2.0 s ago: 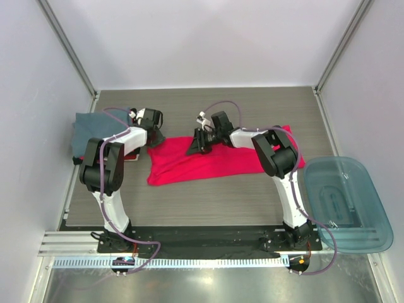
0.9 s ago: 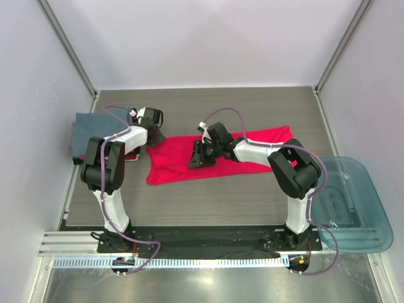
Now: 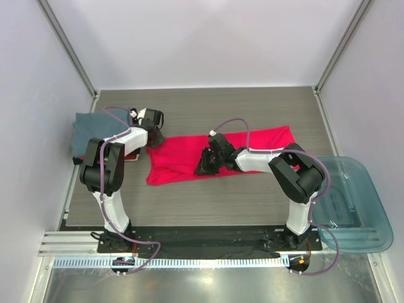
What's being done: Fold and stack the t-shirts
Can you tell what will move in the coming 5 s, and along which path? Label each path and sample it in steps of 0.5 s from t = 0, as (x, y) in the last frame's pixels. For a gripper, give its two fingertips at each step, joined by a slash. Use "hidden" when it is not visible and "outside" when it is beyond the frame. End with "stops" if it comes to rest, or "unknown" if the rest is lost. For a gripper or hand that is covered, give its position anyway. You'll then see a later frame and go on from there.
robot's left gripper: (156, 144)/(161, 142) (156, 144)/(160, 142) (156, 144)/(161, 142) (154, 141)/(163, 137) (154, 173)/(162, 168) (158, 180)/(163, 177) (157, 181)/(162, 178) (160, 180)/(162, 179) (163, 179)/(164, 179) (164, 178)/(164, 178) (166, 177)/(166, 177)
robot's right gripper: (195, 173)/(198, 174) (202, 175)/(202, 175) (203, 173)/(205, 173) (199, 169)/(206, 170) (201, 169)/(207, 169) (195, 169)/(201, 169) (182, 168)/(187, 169) (178, 170)/(183, 170) stops

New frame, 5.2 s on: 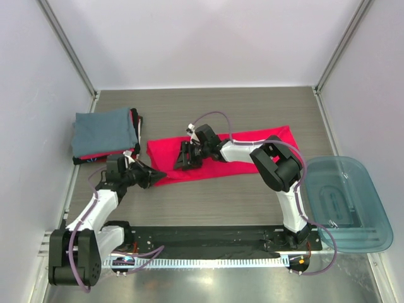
robot's left gripper: (165, 174)/(165, 174) (155, 176)/(160, 163) (152, 176)/(159, 165) (151, 176)/(161, 164) (158, 181)/(168, 171) (160, 186)/(169, 174) (164, 167)/(171, 158) (182, 123)/(186, 119) (197, 99)/(200, 94) (177, 107)/(187, 94) (156, 111)/(168, 96)
robot's right gripper: (175, 168)/(183, 169) (175, 168)/(183, 169) (190, 164)/(199, 164) (258, 151)/(258, 151) (286, 162)/(286, 162) (283, 164)/(283, 164) (281, 168)/(281, 168) (230, 194)/(230, 194) (217, 159)/(218, 159) (237, 157)/(251, 160) (251, 175)/(264, 178)

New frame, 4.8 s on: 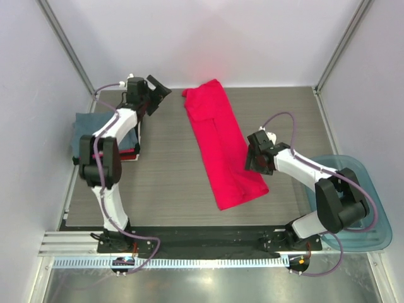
red t-shirt: (224, 148) (221, 150) (216, 153) stops
robot's left gripper: (159, 105)/(170, 91) (157, 134)/(171, 121) (146, 162)/(161, 148) (169, 174)/(183, 166) (195, 196)/(206, 194) (210, 203)/(216, 202) (216, 204)/(222, 204) (217, 205)/(219, 205) (217, 204)/(218, 204) (214, 210)/(215, 209) (208, 211)/(217, 211)
robot's right gripper: (249, 170)/(262, 172) (247, 185)/(258, 187) (229, 198)/(243, 199) (233, 193)/(242, 195) (237, 202)/(239, 202) (239, 202)/(240, 202) (242, 185)/(243, 185) (236, 183)/(236, 183) (236, 183)/(237, 183) (234, 182)/(235, 182) (241, 192)/(247, 193)

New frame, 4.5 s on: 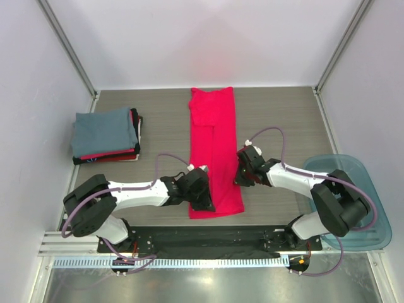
red t-shirt: (215, 154) (215, 154) (215, 154) (215, 154) (215, 154) (215, 150) (214, 135) (214, 129) stops
robot's left gripper: (214, 210)/(215, 210) (207, 211)/(216, 210) (189, 207)/(201, 206) (185, 218)/(193, 216) (191, 215)/(191, 215) (192, 201)/(192, 201) (194, 153)/(194, 153) (195, 132)/(195, 132) (191, 130)/(199, 123) (187, 155)/(196, 149) (186, 167)/(195, 161)
robot's right gripper: (235, 183)/(235, 183) (241, 191)/(247, 193) (239, 211)/(246, 212) (241, 213)/(241, 213) (240, 213)/(241, 213) (239, 196)/(240, 196) (238, 152)/(239, 152) (236, 131)/(236, 131) (228, 119)/(243, 125) (238, 145)/(247, 149) (237, 161)/(245, 165)

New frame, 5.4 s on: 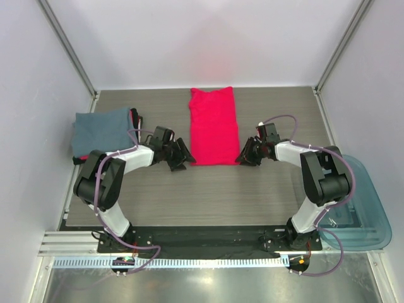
red t-shirt: (214, 128) (214, 128) (213, 129) (213, 141) (213, 144) (213, 141) (212, 139) (211, 134) stops
robot's left gripper: (186, 167)/(195, 161) (190, 165)/(195, 161) (193, 163)/(193, 163) (192, 178)/(192, 178) (191, 166)/(191, 166) (188, 143)/(188, 143) (186, 126)/(187, 126) (187, 114)/(189, 112) (179, 122)/(190, 113) (185, 124)/(193, 118) (185, 120)/(193, 115)
robot's right gripper: (236, 161)/(239, 163) (238, 163)/(238, 163) (238, 163)/(238, 163) (242, 168)/(242, 168) (248, 157)/(248, 157) (242, 134)/(242, 134) (236, 118)/(236, 118) (233, 111)/(236, 112) (233, 116)/(243, 120) (231, 117)/(240, 121) (228, 116)/(235, 119)

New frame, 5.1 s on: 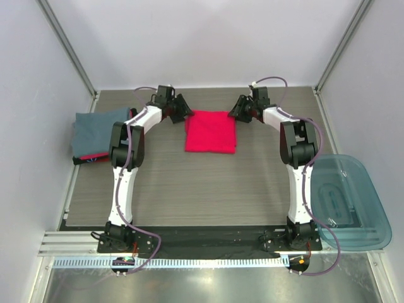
red t-shirt: (210, 131) (210, 129) (208, 140) (202, 142) (171, 137) (115, 127) (101, 132) (102, 129) (103, 129) (105, 133) (106, 133)
robot's left gripper: (185, 119)/(193, 114) (192, 116)/(192, 116) (188, 125)/(188, 125) (184, 127)/(184, 127) (148, 117)/(148, 117) (82, 106)/(82, 106) (69, 115)/(69, 115) (68, 112)/(68, 112) (69, 112)/(69, 111) (68, 118)/(73, 104) (68, 112)/(74, 97)
robot's right gripper: (228, 116)/(234, 119) (228, 116)/(228, 116) (226, 123)/(226, 123) (219, 124)/(219, 124) (187, 118)/(187, 118) (129, 107)/(129, 107) (123, 113)/(123, 113) (121, 105)/(121, 105) (121, 105)/(121, 105) (121, 102)/(134, 103) (137, 108)/(145, 108)

